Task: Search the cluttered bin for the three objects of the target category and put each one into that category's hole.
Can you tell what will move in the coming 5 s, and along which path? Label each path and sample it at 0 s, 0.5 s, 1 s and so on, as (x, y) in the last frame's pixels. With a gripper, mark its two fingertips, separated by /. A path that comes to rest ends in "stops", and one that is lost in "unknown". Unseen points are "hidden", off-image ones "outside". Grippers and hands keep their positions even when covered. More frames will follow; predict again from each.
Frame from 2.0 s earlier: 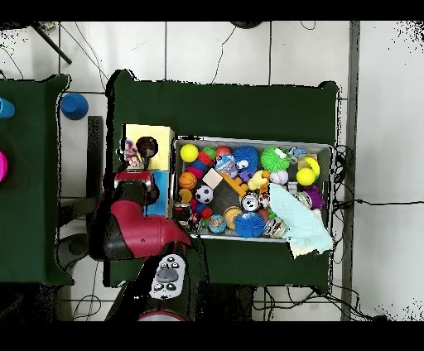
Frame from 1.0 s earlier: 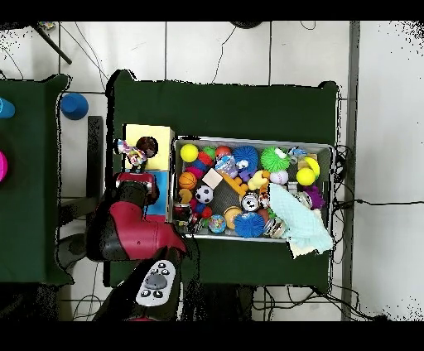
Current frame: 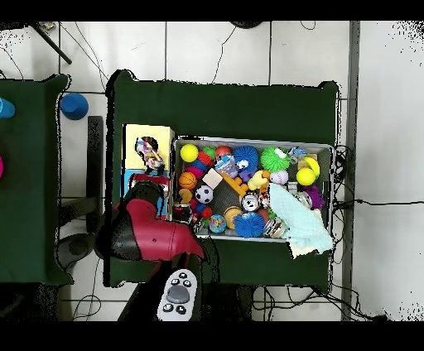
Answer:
gripper: (159, 163)/(162, 164) (151, 167)/(165, 168) (151, 167)/(165, 168) (154, 167)/(168, 168) (154, 174)/(168, 176) (158, 181)/(158, 181) (159, 181)/(159, 181) (163, 180)/(163, 180) (166, 177)/(166, 177) (165, 169)/(165, 169) (160, 167)/(160, 167)

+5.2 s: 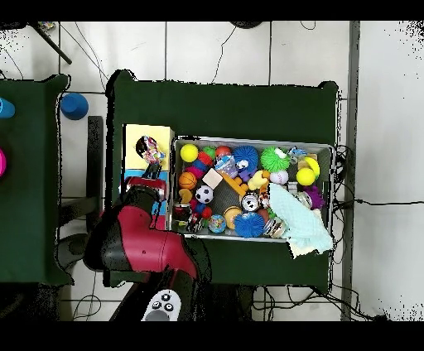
gripper: (159, 164)/(159, 164) (156, 154)/(156, 154) (157, 149)/(157, 149) (167, 152)/(167, 152) (168, 147)/(168, 147) (156, 145)/(156, 145) (149, 144)/(149, 144) (149, 143)/(149, 143) (148, 142)/(148, 142) (147, 142)/(147, 142) (143, 144)/(143, 144)

